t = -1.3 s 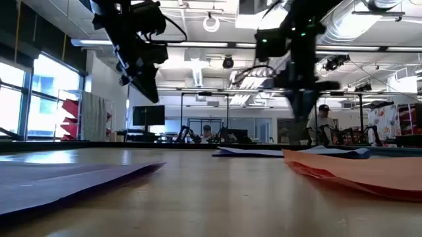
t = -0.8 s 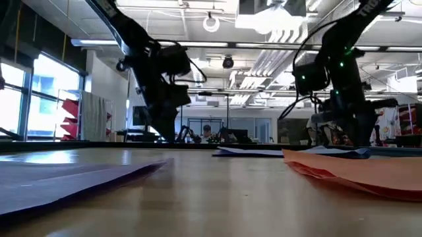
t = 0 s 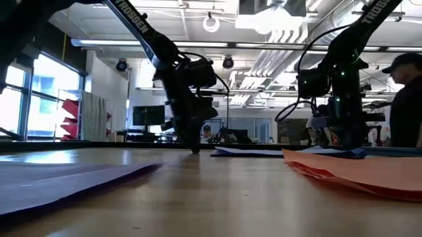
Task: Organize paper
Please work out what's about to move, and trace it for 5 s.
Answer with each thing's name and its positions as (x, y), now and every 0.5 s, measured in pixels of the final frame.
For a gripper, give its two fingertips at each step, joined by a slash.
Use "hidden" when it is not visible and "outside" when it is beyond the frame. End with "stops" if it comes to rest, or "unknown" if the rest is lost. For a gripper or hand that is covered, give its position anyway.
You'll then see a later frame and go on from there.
blue paper stack: (289, 152) (278, 152) (272, 152) stops
orange paper stack: (368, 173) (368, 173) (368, 173) (368, 173) (368, 173) (368, 173) (365, 173) (353, 172) (346, 172) (343, 172) (342, 172)
purple paper stack: (54, 182) (54, 182) (54, 182) (54, 182) (54, 182) (54, 182) (56, 183) (68, 188) (69, 178) (69, 168) (70, 166)
left gripper: (194, 153)/(198, 153) (195, 153)/(198, 153) (189, 153)/(192, 153) (179, 142)/(183, 141) (131, 90)/(138, 88) (37, 78)/(57, 75) (3, 113)/(20, 111) (3, 153)/(13, 152) (22, 164)/(29, 163) (47, 152)/(53, 152) outside
right gripper: (348, 151)/(353, 151) (336, 149)/(342, 149) (331, 149)/(337, 149) (331, 142)/(336, 142) (330, 106)/(338, 108) (365, 85)/(389, 87) (376, 115)/(393, 113) (400, 156)/(412, 156) (406, 172)/(418, 174) (398, 166)/(411, 166) (383, 130)/(393, 129)

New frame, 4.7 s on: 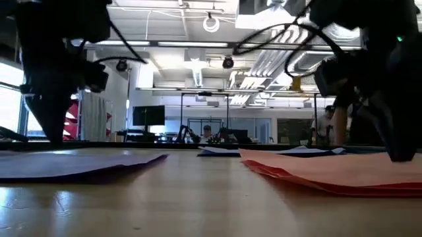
left gripper: (55, 147)/(60, 146) outside outside outside (113, 25)/(113, 20) (119, 34)/(119, 30) (117, 84)/(118, 80) (115, 86)/(116, 82) (113, 57)/(113, 53) (101, 49)/(99, 45) (98, 49)/(97, 45)
right gripper: (394, 161)/(407, 161) (375, 109)/(384, 107) (356, 56)/(361, 52) (338, 35)/(340, 31) (321, 63)/(322, 59) (322, 77)/(324, 72) (330, 60)/(331, 55) (333, 54)/(334, 49) stops

